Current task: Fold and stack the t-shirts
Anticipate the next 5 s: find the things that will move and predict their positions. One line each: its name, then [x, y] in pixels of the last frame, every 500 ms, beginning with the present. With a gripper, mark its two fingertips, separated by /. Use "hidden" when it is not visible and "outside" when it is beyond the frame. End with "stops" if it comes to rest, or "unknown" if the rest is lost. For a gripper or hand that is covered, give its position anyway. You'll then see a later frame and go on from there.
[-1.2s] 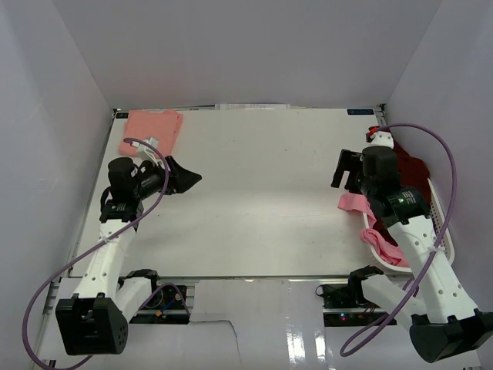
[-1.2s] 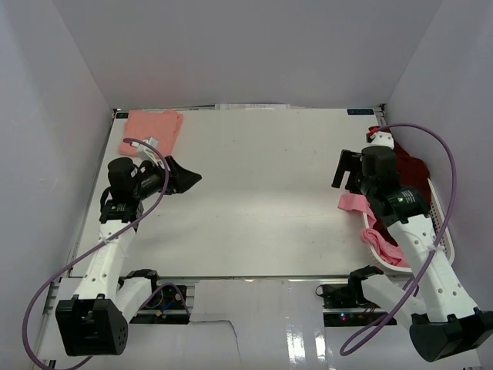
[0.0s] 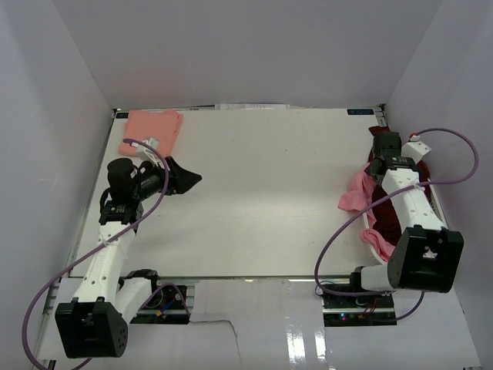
dark red t-shirt: [399, 189] [399, 189] [399, 189] [398, 189] [398, 189] [398, 189] [398, 189] [396, 183] [353, 179] [300, 176] [270, 195]
robot's right gripper: [380, 177]/[398, 192] [376, 172]/[392, 184] [380, 170]/[394, 181] [387, 165]/[398, 173] [387, 162]/[394, 167] [385, 161]/[392, 167] [390, 164]/[390, 164] [403, 129]/[403, 129] [356, 65]/[356, 65] [270, 105]/[270, 105] [245, 133]/[245, 133]

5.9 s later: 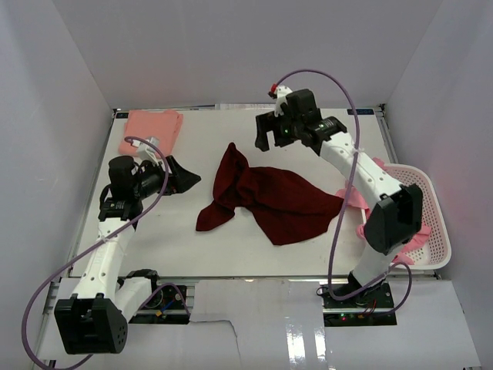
robot's left gripper: [184, 178]/[200, 177] [205, 180]/[222, 178] [210, 177]/[228, 177] [204, 180]/[223, 179] stops
robot's right gripper: [256, 144]/[278, 136] [267, 229]/[284, 220] [264, 234]/[274, 229] [267, 232]/[267, 232] [273, 196]/[273, 196] [291, 173]/[301, 180] [267, 204]/[281, 197] [269, 226]/[281, 221] [273, 218]/[286, 214] [273, 211]/[279, 210] [263, 217]/[271, 216]

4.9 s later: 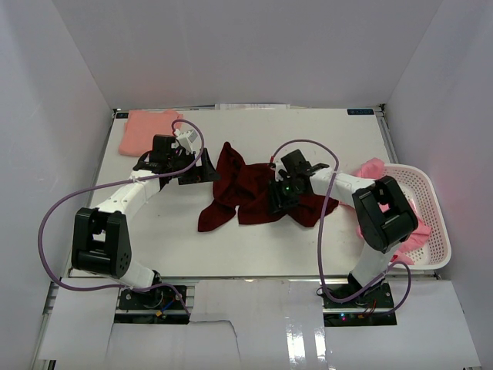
dark red t-shirt: [262, 191] [260, 194] [262, 196] [262, 196] [262, 196] [262, 196] [262, 195] [262, 191] [267, 185] [274, 175] [278, 172]
robot's left gripper: [202, 179]/[220, 177] [202, 179]/[220, 177] [202, 179]/[220, 177] [202, 179]/[220, 178] [202, 179]/[220, 177] [202, 179]/[220, 177] [202, 179]/[220, 177] [202, 179]/[220, 177] [205, 184]/[225, 184] [203, 189]/[225, 193] [199, 203]/[222, 210]
robot's right gripper: [268, 213]/[275, 212] [251, 232]/[259, 231] [253, 222]/[263, 219] [279, 245]/[290, 243] [274, 243]/[283, 242] [271, 240]/[279, 239] [273, 236]/[273, 236] [272, 203]/[272, 203] [286, 143]/[286, 143] [301, 112]/[301, 112] [314, 110]/[314, 110]

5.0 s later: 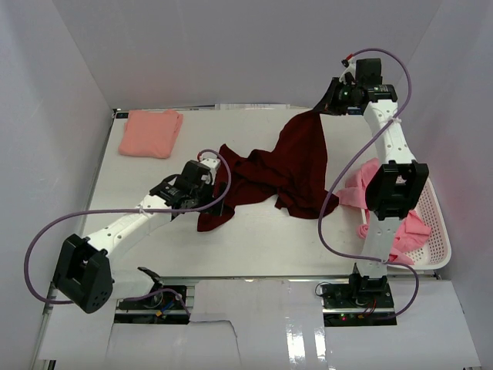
dark red t-shirt: [278, 172] [280, 172] [281, 172] [277, 173] [260, 178] [253, 184] [248, 188] [244, 191] stops
robot's left gripper: [198, 202]/[221, 208] [201, 209]/[224, 219] [202, 184]/[226, 189] [208, 188]/[208, 188] [167, 188]/[167, 188] [156, 203]/[175, 188] [171, 148]/[192, 143] [197, 151]/[218, 154] [200, 160]/[218, 164] [206, 168]/[223, 172] [209, 174]/[216, 176]
robot's right gripper: [314, 110]/[314, 110] [319, 107]/[319, 107] [321, 112]/[321, 112] [321, 112]/[321, 112] [325, 116]/[325, 116] [320, 131]/[320, 131] [305, 162]/[305, 162] stops

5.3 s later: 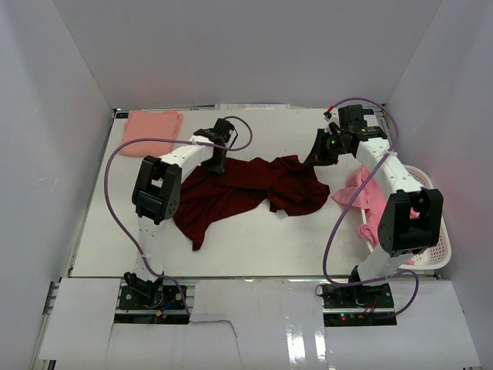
dark red t-shirt: [244, 191] [243, 190] [243, 190] [243, 190] [243, 190] [243, 190] [241, 186] [246, 174] [255, 160] [283, 168] [299, 213]
robot's left gripper: [209, 172]/[214, 174] [208, 162]/[218, 164] [207, 164]/[221, 167] [209, 166]/[219, 168] [208, 166]/[220, 170] [214, 170]/[214, 170] [203, 154]/[203, 154] [162, 134]/[162, 134] [153, 125]/[153, 125] [146, 133]/[146, 133] [114, 116]/[114, 116]
robot's right gripper: [305, 164]/[305, 164] [305, 164]/[305, 164] [305, 164]/[305, 164] [305, 164]/[305, 164] [305, 164]/[305, 164] [305, 164]/[305, 164] [305, 162]/[305, 162] [312, 121]/[312, 121] [332, 85]/[332, 85] [396, 107]/[396, 107] outside

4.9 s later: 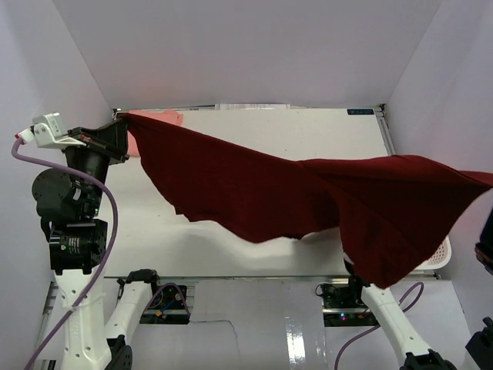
dark red t-shirt: [308, 199] [276, 247] [262, 258] [258, 239] [255, 231] [252, 227] [248, 216] [246, 210] stops
robot's left gripper: [122, 116]/[122, 116] [65, 150]/[65, 150] [83, 163]/[83, 163] [138, 165]/[138, 165] [165, 164]/[165, 164] [178, 143]/[178, 143] [171, 144]/[171, 144] [174, 142]/[174, 142] [174, 140]/[174, 140] [173, 140]/[173, 140] [171, 144]/[171, 144]
robot's right gripper: outside outside outside [353, 114]/[353, 114] [308, 138]/[308, 138] [299, 127]/[299, 127] [314, 118]/[314, 118] [312, 119]/[312, 119] [309, 121]/[309, 121] [306, 128]/[306, 128] [303, 136]/[303, 136]

